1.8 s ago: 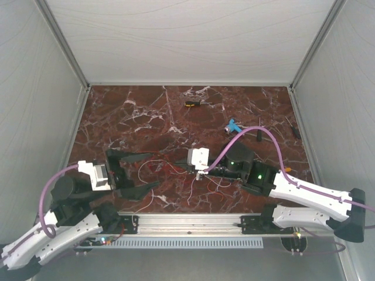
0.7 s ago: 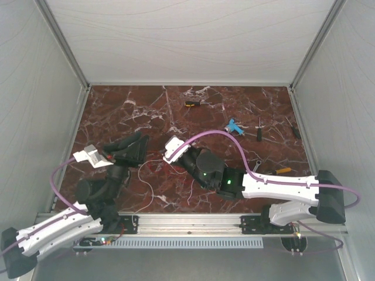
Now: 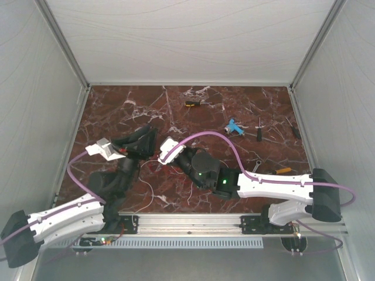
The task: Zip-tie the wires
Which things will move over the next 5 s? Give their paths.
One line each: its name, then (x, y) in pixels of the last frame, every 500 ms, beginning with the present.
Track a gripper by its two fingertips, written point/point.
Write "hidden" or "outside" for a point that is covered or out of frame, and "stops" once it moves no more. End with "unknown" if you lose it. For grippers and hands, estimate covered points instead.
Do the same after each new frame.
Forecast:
black zip tie: (163, 139) (163, 138) (160, 141) (156, 157) (153, 169) hidden hidden hidden hidden hidden (138, 146)
robot's left gripper: (150, 124)/(156, 127) (152, 123)/(152, 123) (142, 124)/(142, 124) (138, 141)/(138, 141) (138, 152)/(138, 152) (131, 157)/(132, 157) (128, 158)/(129, 157) (119, 161)/(119, 161) (123, 159)/(123, 159) (133, 154)/(133, 154) (117, 132)/(117, 132)
robot's right gripper: (168, 140)/(169, 139) (167, 140)/(168, 139) (164, 152)/(176, 136) (192, 133)/(200, 130) (188, 137)/(190, 137) (187, 142)/(189, 142) (187, 151)/(188, 150) (186, 158)/(187, 157) (193, 142)/(194, 142) (198, 133)/(200, 133) (192, 148)/(193, 148)

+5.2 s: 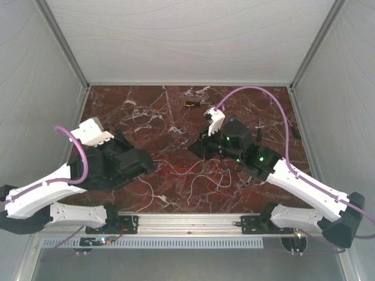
black zip tie: (138, 146) (129, 143) (139, 149) (162, 127) (152, 127) (125, 137) (115, 137) (117, 140) (125, 142) (129, 150) (135, 159)
bundle of thin red and white wires: (180, 176) (180, 176) (180, 176) (180, 176) (180, 176) (180, 176) (180, 176) (180, 174) (180, 166) stops
robot's left gripper: (118, 128)/(118, 128) (99, 124)/(99, 124) (118, 137)/(118, 136) (157, 102)/(157, 102) (132, 112)/(133, 112) (105, 120)/(106, 119) (96, 120)/(96, 120) (99, 125)/(99, 124) (106, 125)/(106, 124) (113, 136)/(113, 136) (116, 149)/(116, 149)
robot's right gripper: (188, 149)/(189, 148) (165, 153)/(166, 152) (175, 150)/(175, 149) (189, 145)/(190, 145) (198, 145)/(199, 144) (166, 185)/(167, 185) (145, 178)/(146, 178) (145, 158)/(146, 157) (154, 140)/(154, 139) (157, 140)/(157, 139) (164, 123)/(164, 122)

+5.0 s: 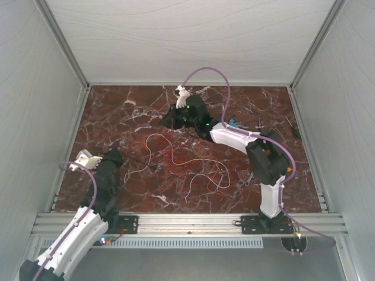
black zip tie: (134, 159) (144, 161) (155, 160) (155, 162) (160, 162) (170, 160) (178, 158) hidden hidden hidden hidden
robot's left gripper: (115, 148)/(115, 148) (119, 155)/(120, 154) (124, 154)/(124, 154) (122, 160)/(123, 159) (126, 166)/(126, 165) (137, 160)/(137, 160) (145, 156)/(145, 156) (153, 154)/(153, 154) stops
robot's right gripper: (161, 122)/(161, 122) (190, 138)/(191, 138) (193, 138)/(194, 138) (195, 147)/(195, 147) (191, 150)/(191, 150) (189, 152)/(190, 152) (198, 149)/(198, 149) (197, 148)/(201, 149) (195, 145)/(199, 147) stops

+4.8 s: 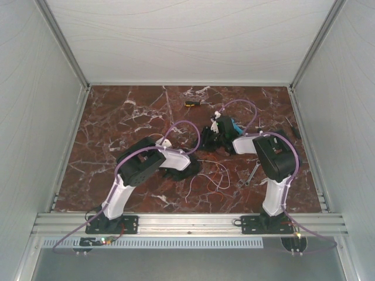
robot's left gripper: (154, 153)/(154, 153) (154, 153)/(154, 153) (154, 153)/(154, 153) (155, 154)/(155, 154) (165, 154)/(165, 153) (152, 153)/(152, 153) (148, 150)/(148, 150) (162, 149)/(162, 149) (145, 154)/(145, 153) (136, 149)/(137, 149) (125, 133)/(125, 133)
robot's right gripper: (192, 147)/(196, 149) (198, 146)/(203, 148) (194, 148)/(199, 149) (191, 145)/(195, 147) (197, 148)/(197, 148) (197, 150)/(202, 150) (205, 162)/(217, 155) (203, 157)/(216, 150) (200, 159)/(212, 154) (186, 155)/(195, 146) (170, 145)/(176, 135)

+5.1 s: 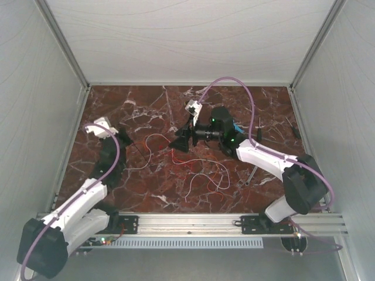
black zip tie: (135, 146) (156, 139) (160, 156) (161, 159) (163, 163) (163, 159) (163, 160) stops
robot's left gripper: (122, 127)/(123, 127) (152, 111)/(152, 111) (165, 133)/(165, 133) (170, 143)/(170, 143) (172, 146)/(172, 147) (173, 140)/(172, 149) (172, 142)/(172, 147) (172, 144)/(172, 144) (173, 146)/(173, 146) stops
robot's right gripper: (169, 145)/(175, 134) (176, 145)/(181, 131) (177, 143)/(181, 133) (171, 146)/(172, 139) (166, 143)/(167, 139) (166, 136)/(166, 135) (169, 133)/(169, 132) (168, 137)/(171, 130) (176, 151)/(178, 144) (170, 145)/(170, 143) (169, 143)/(170, 143)

